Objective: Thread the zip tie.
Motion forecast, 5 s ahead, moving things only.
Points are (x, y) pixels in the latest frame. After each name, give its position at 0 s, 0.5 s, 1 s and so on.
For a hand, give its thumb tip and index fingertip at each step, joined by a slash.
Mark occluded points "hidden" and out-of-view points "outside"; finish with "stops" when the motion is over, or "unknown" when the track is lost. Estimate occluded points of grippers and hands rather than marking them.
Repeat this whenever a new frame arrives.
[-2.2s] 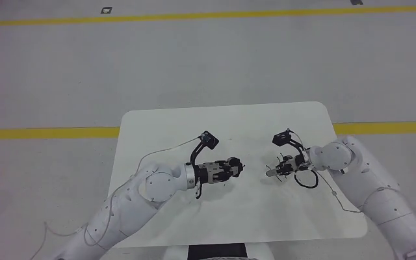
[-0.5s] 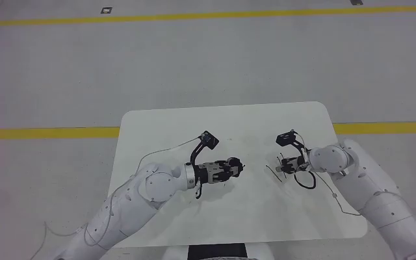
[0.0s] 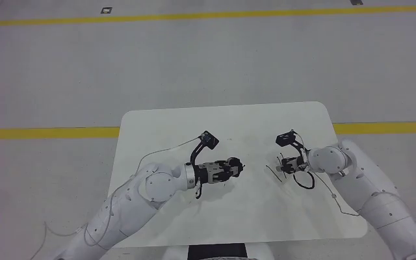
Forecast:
black zip tie: (281, 168) (281, 168) (280, 164) (278, 162) (276, 161) (276, 151) (276, 140) (274, 140) (273, 149) (271, 152) (272, 156)
right robot hand: (277, 168)/(282, 166) (280, 167)/(281, 164) (279, 164)/(280, 161) (278, 162)/(278, 159) (276, 161)/(277, 158) (276, 151)/(277, 148) (275, 142)/(278, 138) (272, 141)/(276, 138) (271, 151)/(274, 148) (269, 153)/(273, 151) (270, 156)/(274, 154)

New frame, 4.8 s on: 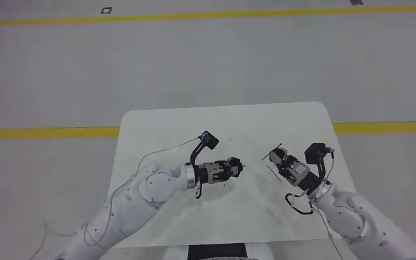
black zip tie: (272, 152) (272, 161) (271, 166) (268, 167) (264, 167) (260, 167) stops
right robot hand: (270, 153)/(274, 150) (270, 162)/(274, 160) (268, 167)/(272, 165) (266, 168)/(270, 166) (262, 169)/(266, 167) (258, 169)/(262, 167) stops

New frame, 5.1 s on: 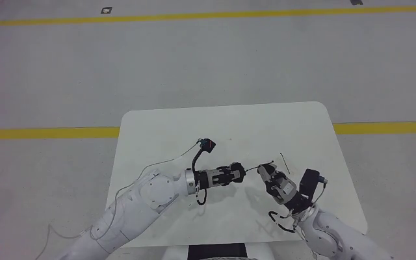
black zip tie: (260, 166) (258, 168) (259, 167) (259, 167) (259, 167) (261, 166) (262, 165) (263, 165) (265, 164) (268, 166) (271, 167)
right robot hand: (258, 168)/(262, 166) (256, 169)/(260, 167) (257, 168)/(261, 166) (257, 168)/(261, 166) (257, 168)/(261, 166) (258, 168)/(262, 165) (259, 167)/(263, 165) (261, 167)/(265, 165) (262, 166)/(266, 164) (265, 168)/(269, 166) (267, 169)/(272, 167)

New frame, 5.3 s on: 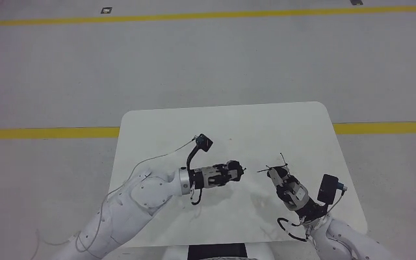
black zip tie: (272, 168) (272, 168) (272, 168) (269, 169) (265, 169) (261, 168) (257, 166) (256, 166) (255, 167) (254, 168) (252, 169)
right robot hand: (269, 170)/(274, 168) (269, 170)/(274, 168) (269, 170)/(274, 168) (265, 170)/(270, 168) (261, 171)/(266, 169) (257, 170)/(262, 168) (255, 168)/(259, 166) (253, 168)/(257, 166) (252, 169)/(256, 167) stops

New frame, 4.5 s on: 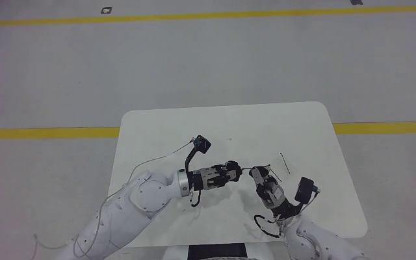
black zip tie: (254, 168) (252, 169) (251, 169) (250, 169) (249, 169) (250, 169) (252, 167) (253, 160) (254, 154) stops
left robot hand: (240, 172)/(240, 169) (240, 172)/(240, 169) (240, 172)/(240, 169) (240, 172)/(240, 169) (240, 172)/(240, 169) (240, 172)/(240, 169) (241, 171)/(241, 168) (241, 166)/(241, 164) (241, 163)/(241, 160) stops
right robot hand: (251, 170)/(255, 168) (249, 170)/(253, 168) (249, 171)/(253, 169) (247, 171)/(252, 169) (246, 171)/(251, 169) (246, 174)/(252, 169) (248, 179)/(258, 168) (252, 184)/(268, 167) (254, 188)/(276, 166) (247, 183)/(271, 161) (245, 176)/(261, 157)

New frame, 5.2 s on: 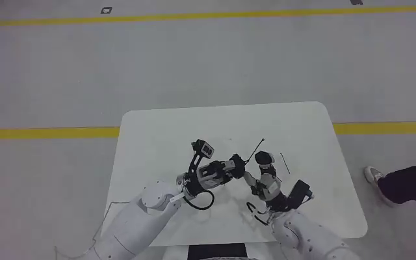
black zip tie: (254, 153) (254, 153) (253, 153) (253, 153) (253, 154) (252, 154) (252, 154) (252, 154) (251, 156) (251, 157) (247, 160)
right robot hand: (245, 172)/(257, 156) (244, 168)/(248, 159) (244, 168)/(246, 161) (243, 170)/(245, 162) (244, 168)/(244, 162) (244, 167)/(244, 161) (244, 166)/(243, 161) (245, 166)/(243, 161) (246, 164)/(245, 161) stops

